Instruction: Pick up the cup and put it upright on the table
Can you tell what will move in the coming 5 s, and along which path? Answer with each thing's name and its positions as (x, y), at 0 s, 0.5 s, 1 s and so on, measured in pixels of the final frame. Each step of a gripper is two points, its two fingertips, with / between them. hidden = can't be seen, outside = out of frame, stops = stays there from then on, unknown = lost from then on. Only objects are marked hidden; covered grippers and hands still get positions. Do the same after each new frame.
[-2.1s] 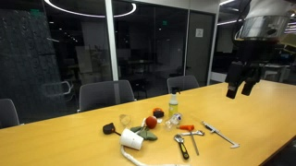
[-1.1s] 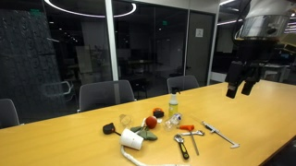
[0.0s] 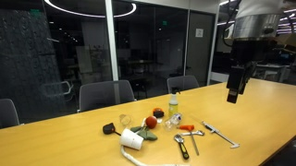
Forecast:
gripper: (238, 94)/(231, 102) (215, 91)/(213, 104) (184, 91)/(179, 105) (172, 101)/(166, 113) (163, 112)/(156, 123) (151, 120)/(143, 131) (145, 128)/(136, 138) (141, 131)/(132, 140) (139, 134)/(130, 143) (136, 136)/(130, 142) (134, 136)/(129, 140)

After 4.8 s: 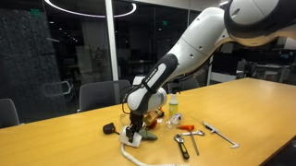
white cup: (130, 137) (128, 130) (128, 122) (138, 116) (157, 116) (172, 118) (180, 122) (176, 128) hidden hidden hidden
gripper: (135, 137)/(131, 141) (132, 133)/(126, 135) (133, 124)/(126, 125) (142, 119)/(135, 118) (160, 118)/(153, 118) (176, 119)/(168, 117) (182, 124)/(174, 122) (184, 128)/(176, 126) (180, 126)/(172, 125) (177, 124)/(169, 123) (174, 123)/(167, 122)

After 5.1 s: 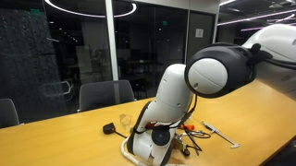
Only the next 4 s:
gripper: (174, 124)/(166, 123) (172, 124)/(165, 124) (175, 127)/(161, 126) (175, 128)/(161, 127) (172, 126)/(158, 126) (177, 126)/(161, 128) (183, 131)/(163, 136) (187, 140)/(165, 150) (188, 120)/(167, 126)

